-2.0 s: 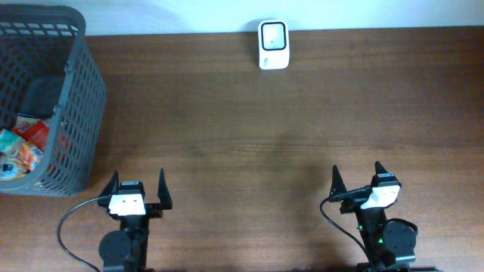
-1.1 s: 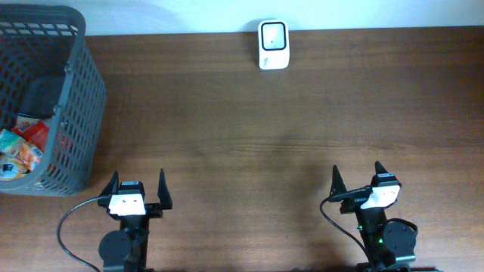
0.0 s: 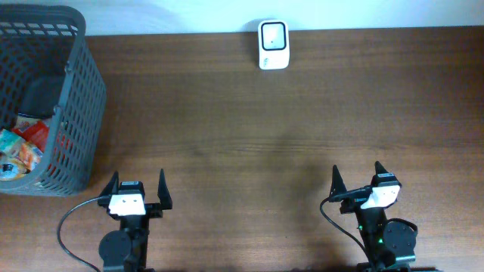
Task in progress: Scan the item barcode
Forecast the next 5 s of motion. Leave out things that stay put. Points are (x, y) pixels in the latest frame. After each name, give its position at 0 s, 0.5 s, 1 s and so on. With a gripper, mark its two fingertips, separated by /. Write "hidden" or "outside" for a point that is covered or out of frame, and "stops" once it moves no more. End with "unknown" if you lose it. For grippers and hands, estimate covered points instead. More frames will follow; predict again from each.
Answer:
robot's left gripper: (118, 173)/(159, 170) (118, 173)/(159, 170) (118, 173)/(159, 170) (124, 169)/(166, 170) (152, 160)/(192, 180) (156, 162)/(195, 182) (146, 159)/(191, 184) (147, 149)/(193, 182) (120, 136)/(170, 156) (125, 108)/(171, 122) (46, 75)/(102, 64)

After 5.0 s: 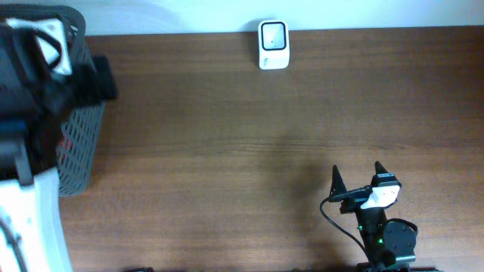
small orange pack: hidden (29, 155) (29, 155) (29, 155) (29, 155) (29, 155) (29, 155) (29, 155) (64, 123) (98, 90) (132, 58)
robot's left gripper: (46, 75)/(102, 64) outside outside/(12, 93) outside/(29, 119) (15, 162)/(43, 139) (18, 164)/(42, 145) (27, 163)/(44, 149) (35, 157)/(39, 153) (26, 146)/(27, 145) outside (136, 58)/(136, 58)

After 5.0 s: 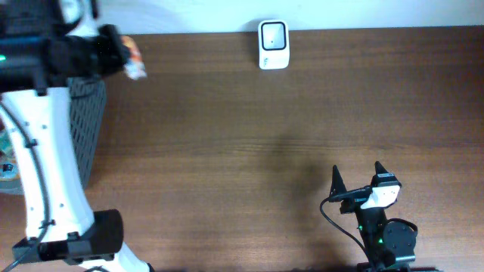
small orange pack: (132, 58) (228, 122) (227, 147) stops
robot's left gripper: (136, 58)/(136, 58) (232, 114)/(232, 114) (226, 143)/(243, 145) (199, 84)/(240, 88) (110, 63)/(161, 59) outside/(6, 64) outside/(12, 88) (12, 135)/(42, 111) (29, 148)/(58, 126) (43, 154)/(71, 134) (54, 143)/(55, 143)

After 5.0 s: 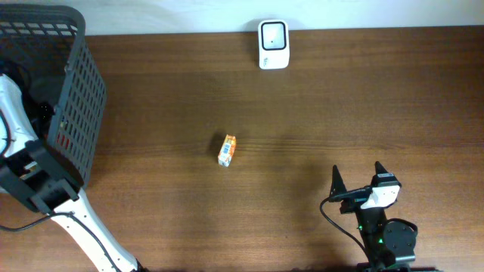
red snack bag: (41, 138) (19, 78) (82, 33) (216, 44) (274, 94) (278, 125) (276, 129) (274, 133) (273, 133) stops
robot's left gripper: (54, 143)/(55, 143) (24, 77)/(25, 77) (68, 30)/(69, 29) (224, 51)/(225, 51) (278, 96)/(281, 96) (282, 104)/(288, 105) (283, 115)/(283, 115) (274, 110)/(274, 110) (277, 129)/(277, 129) (259, 101)/(259, 101) (176, 42)/(203, 40)

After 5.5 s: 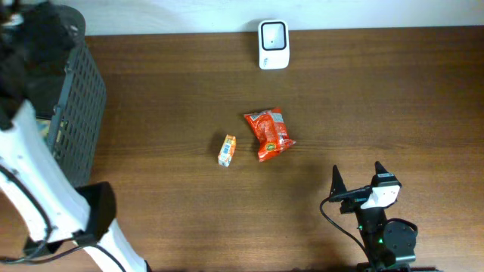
small teal tissue pack: hidden (37, 150) (37, 150) (37, 150) (37, 150) (37, 150) (25, 138) (12, 126) (17, 66) (112, 61) (163, 88)
robot's left gripper: (1, 51)/(53, 26) outside/(19, 83) (12, 146)/(42, 122) (30, 156)/(51, 140) (17, 157)/(42, 136) (20, 146)/(41, 129) (35, 158)/(49, 148) (19, 136)/(20, 136) (7, 47)/(7, 47) (106, 35)/(107, 35) (170, 84)/(170, 84)

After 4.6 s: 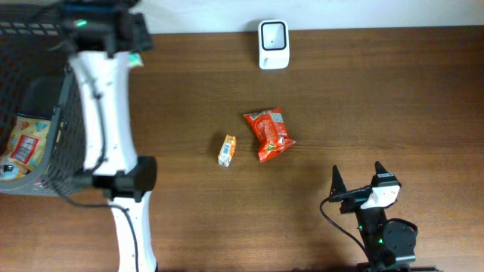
small teal tissue pack: (131, 60) (163, 88) hidden hidden hidden (208, 80) stops
robot's left gripper: (128, 45)/(129, 45) (177, 91)/(178, 91) (200, 103)/(204, 104) (197, 89)/(208, 90) (189, 76)/(201, 77) (107, 35)/(140, 27) outside/(2, 48) outside/(20, 101) (27, 144)/(58, 135) (32, 152)/(64, 145) (36, 154)/(55, 149)

